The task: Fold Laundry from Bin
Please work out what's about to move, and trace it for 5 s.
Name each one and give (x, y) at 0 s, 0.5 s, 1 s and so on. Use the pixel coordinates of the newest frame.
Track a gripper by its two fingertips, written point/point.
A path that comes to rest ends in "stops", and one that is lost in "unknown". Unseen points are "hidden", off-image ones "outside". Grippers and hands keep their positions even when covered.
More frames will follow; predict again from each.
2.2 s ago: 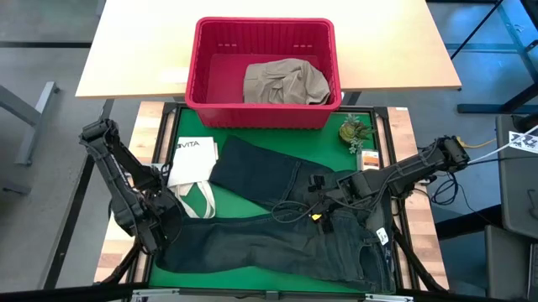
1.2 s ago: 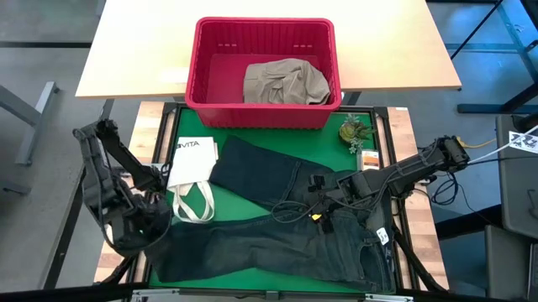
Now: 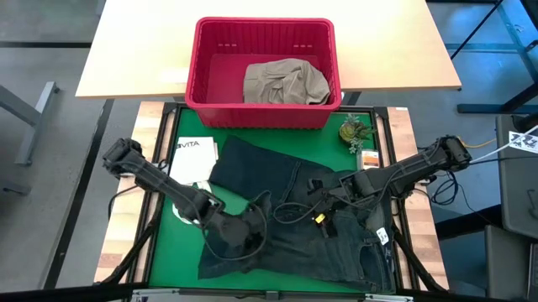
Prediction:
left gripper: (262, 237)/(264, 233) (285, 243)/(287, 240) (294, 245)/(296, 241) (297, 245)/(299, 241) (301, 244)/(302, 240) (303, 249)/(306, 234) (286, 241)/(292, 226) (265, 240)/(273, 226) (247, 240)/(256, 228) (231, 238)/(241, 227) (225, 232)/(235, 217)
right gripper: (319, 216)/(313, 203) (323, 233)/(316, 220) (327, 249)/(319, 236) (322, 257)/(314, 243) (312, 262)/(306, 247) (313, 262)/(307, 248) (316, 261)/(311, 252) (317, 260)/(314, 254) stops

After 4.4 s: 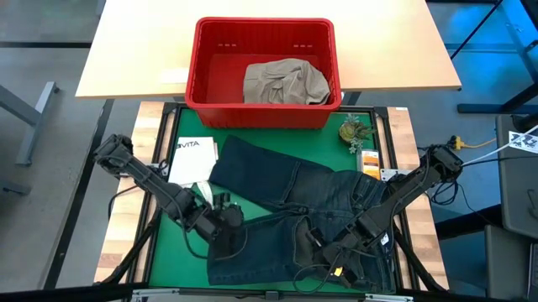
left gripper: (233, 240)/(243, 229) (225, 232)/(235, 217) (222, 230)/(231, 214) (218, 229)/(226, 216) (219, 227)/(223, 222) (215, 232)/(218, 229) (209, 240)/(212, 237) (203, 242)/(207, 240) stops
right gripper: (319, 258)/(316, 254) (319, 258)/(316, 254) (319, 258)/(316, 254) (319, 258)/(316, 254) (319, 258)/(316, 254) (319, 258)/(316, 254) (319, 258)/(316, 254) (319, 258)/(316, 254) (316, 263)/(311, 253) (305, 270)/(299, 258) (298, 273)/(291, 263)

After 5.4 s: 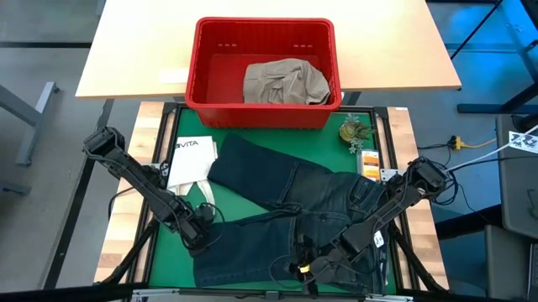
left gripper: (201, 240)/(204, 237) (192, 237)/(196, 234) (192, 237)/(196, 234) (189, 237)/(195, 233) (184, 243)/(196, 233) (186, 259)/(198, 247) (187, 264)/(200, 251) (188, 264)/(201, 251) (189, 263)/(200, 250) (191, 262)/(199, 252) (193, 260)/(197, 255)
right gripper: (295, 273)/(289, 264) (301, 275)/(296, 268) (301, 274)/(296, 267) (297, 274)/(291, 262) (298, 271)/(292, 258) (298, 268)/(292, 254) stops

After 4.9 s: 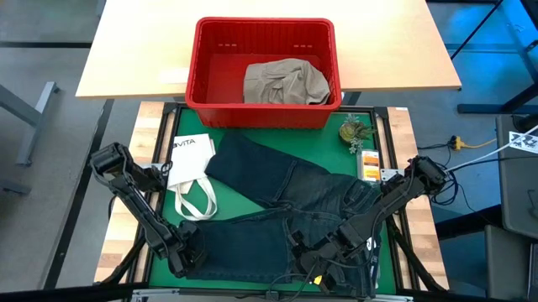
dark blue jeans: (288, 220) (288, 221) (286, 221) (291, 218) (298, 216) (300, 215) (303, 214) stops
left gripper: (192, 260)/(197, 255) (193, 259)/(196, 256) (186, 252)/(189, 248) (210, 238)/(213, 235) (240, 218)/(241, 215) (258, 222)/(258, 219) (275, 226)/(276, 223) (312, 241)/(314, 237) (324, 236)/(325, 232) (325, 240)/(327, 237) (326, 240)/(328, 237)
right gripper: (298, 267)/(292, 253) (300, 266)/(293, 252) (308, 256)/(303, 242) (314, 249)/(308, 235) (310, 254)/(304, 240) (312, 248)/(307, 234) (314, 242)/(309, 227) (340, 227)/(334, 213) (343, 226)/(337, 212) stops

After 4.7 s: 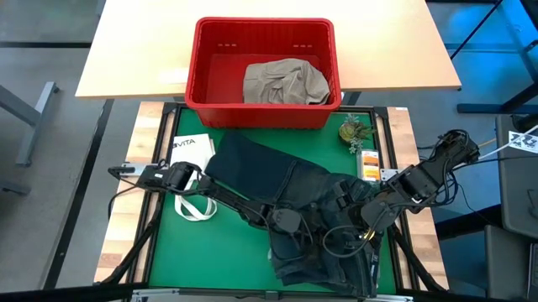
left gripper: (326, 242)/(328, 238) (326, 239)/(327, 235) (325, 236)/(327, 233) (329, 234)/(332, 228) (336, 232)/(339, 221) (343, 230)/(347, 215) (340, 233)/(347, 217) (336, 237)/(345, 221) (322, 244)/(332, 227) (305, 255)/(315, 238) (291, 273)/(298, 257)
right gripper: (343, 226)/(337, 212) (345, 231)/(338, 217) (347, 236)/(340, 223) (350, 243)/(344, 232) (353, 252)/(349, 244) (357, 262)/(354, 257) (359, 265)/(356, 261) (360, 266)/(358, 262) (367, 277)/(364, 273) (372, 288)/(369, 284) (370, 289)/(367, 284)

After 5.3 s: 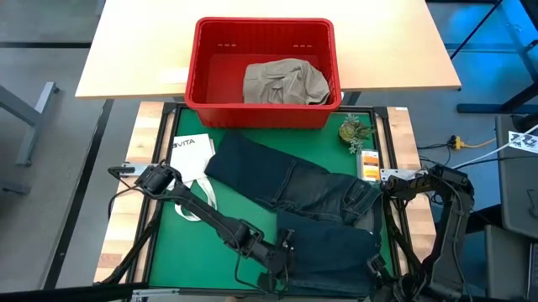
left gripper: (285, 273)/(293, 258) (282, 286)/(288, 272) (278, 290)/(284, 277) (278, 290)/(283, 279) (278, 290)/(283, 280) (278, 290)/(282, 282) (277, 291)/(281, 284) (277, 291)/(279, 286) (277, 292)/(279, 288) stops
right gripper: (370, 289)/(367, 284) (367, 290)/(363, 282) (355, 290)/(349, 278) (331, 268)/(325, 254) (308, 245)/(302, 231) (297, 233)/(291, 218) (294, 227)/(289, 213) (291, 222)/(286, 207) (295, 224)/(289, 210) (299, 229)/(293, 214) (304, 233)/(298, 219)

